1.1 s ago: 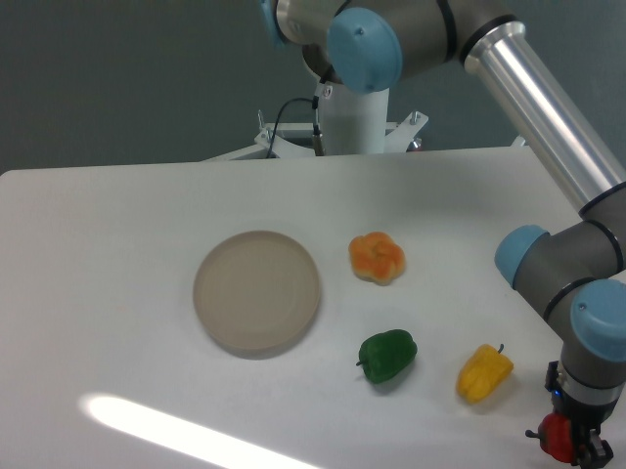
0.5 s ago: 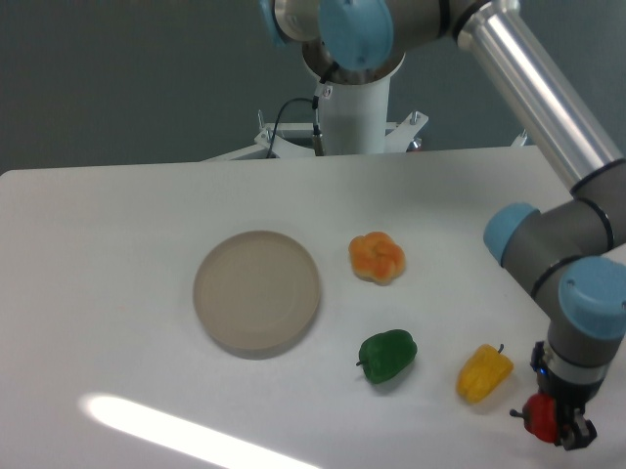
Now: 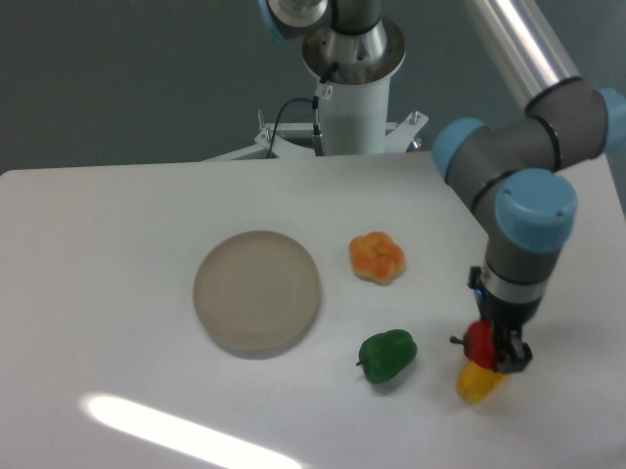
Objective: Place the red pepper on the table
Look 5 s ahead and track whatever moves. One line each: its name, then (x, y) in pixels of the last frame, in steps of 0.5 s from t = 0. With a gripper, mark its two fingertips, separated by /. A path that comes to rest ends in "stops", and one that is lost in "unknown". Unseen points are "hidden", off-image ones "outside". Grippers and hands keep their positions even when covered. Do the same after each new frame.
red pepper: (487, 345) (477, 296) (482, 275) (482, 257) (466, 254) (462, 256) (458, 258) stops
gripper: (497, 365)/(485, 333) (478, 314)/(473, 284) (518, 291)/(515, 262) (482, 272)/(481, 245) (467, 271)/(466, 244) (462, 273)/(461, 246) (459, 275)/(458, 247) (458, 276)/(457, 249) (457, 278)/(456, 249) (459, 282)/(457, 242) (475, 289)/(472, 244)

